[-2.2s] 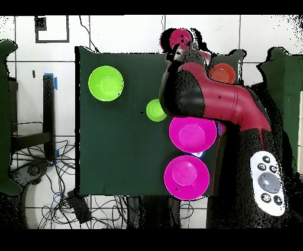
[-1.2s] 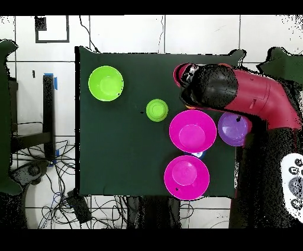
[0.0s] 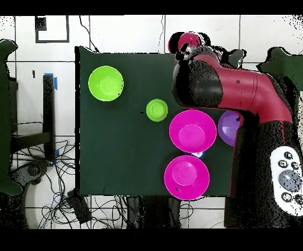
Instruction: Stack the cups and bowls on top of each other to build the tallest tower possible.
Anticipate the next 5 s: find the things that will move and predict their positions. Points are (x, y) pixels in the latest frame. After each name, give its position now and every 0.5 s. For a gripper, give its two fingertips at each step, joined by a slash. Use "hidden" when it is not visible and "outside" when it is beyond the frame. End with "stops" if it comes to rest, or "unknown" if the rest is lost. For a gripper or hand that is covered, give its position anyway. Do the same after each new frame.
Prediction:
pink cup: (189, 45) (188, 49) (177, 80) (171, 98) (173, 99) (176, 98) (179, 99) stops
green cup: (157, 110) (157, 110) (157, 110) (152, 111) (149, 112) stops
gripper: (201, 45)/(201, 45) (200, 49)/(200, 49) (188, 81)/(188, 81) (174, 106)/(185, 110) (175, 113)/(187, 116) (176, 108)/(188, 112) (184, 75)/(195, 79) (189, 51)/(200, 54) (189, 51)/(200, 54) (189, 56)/(200, 60) (185, 76)/(194, 80)

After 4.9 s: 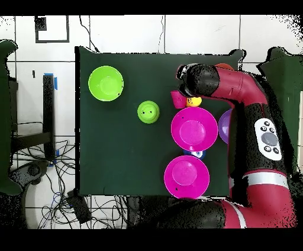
pink cup: (179, 99) (179, 99) (178, 100) (174, 99) (169, 98) (171, 96) (179, 82) (192, 60) (189, 42) (173, 28) (171, 23)
gripper: (186, 73)/(195, 77) (181, 85)/(189, 88) (176, 89)/(184, 93) (175, 87)/(182, 90) (177, 92)/(177, 92) (179, 91)/(179, 91) (191, 77)/(191, 77) (207, 52)/(207, 52) (198, 34)/(198, 34) (180, 20)/(180, 20) (182, 16)/(182, 16)

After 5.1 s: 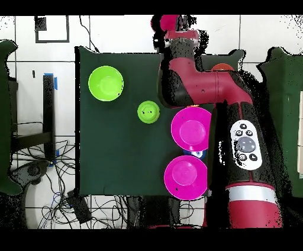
pink cup: (171, 22) (173, 23) (177, 24) (177, 22) (172, 25) (166, 38) (162, 47) (169, 51) (171, 54) (168, 54) (166, 66)
gripper: (182, 16)/(182, 16) (182, 16)/(182, 16) (189, 19)/(189, 19) (189, 12)/(189, 12) (187, 12)/(187, 12) (176, 32)/(176, 32) (172, 40)/(172, 40) (182, 46)/(182, 46) (185, 49)/(185, 49) (180, 49)/(180, 49) (174, 48)/(180, 48)

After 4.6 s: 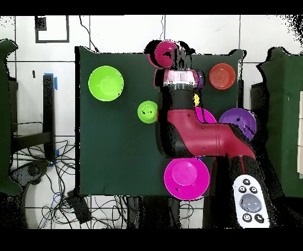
pink cup: (167, 54) (166, 69) (150, 73) (139, 76) stops
gripper: (179, 49)/(179, 49) (170, 48)/(182, 48) (166, 47)/(180, 47) (165, 46)/(179, 47) (166, 51)/(179, 51) (175, 80)/(185, 83) (172, 91)/(182, 94) (174, 83)/(183, 87) (168, 66)/(178, 70) (159, 60)/(169, 64) (152, 51)/(162, 56)

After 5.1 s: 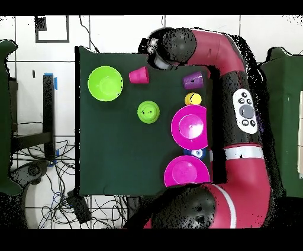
pink cup: (139, 76) (139, 76) (139, 76) (139, 76) (139, 76) (139, 76) (139, 76) (139, 76) (140, 81) stops
gripper: (153, 50)/(162, 55) (155, 51)/(164, 56) (150, 57)/(157, 61) (137, 60)/(145, 64) (139, 65)/(148, 66) (145, 57)/(154, 59) (143, 60)/(151, 63) (136, 72)/(144, 75) (140, 77)/(140, 77) (145, 70)/(145, 70) (145, 65)/(154, 68)

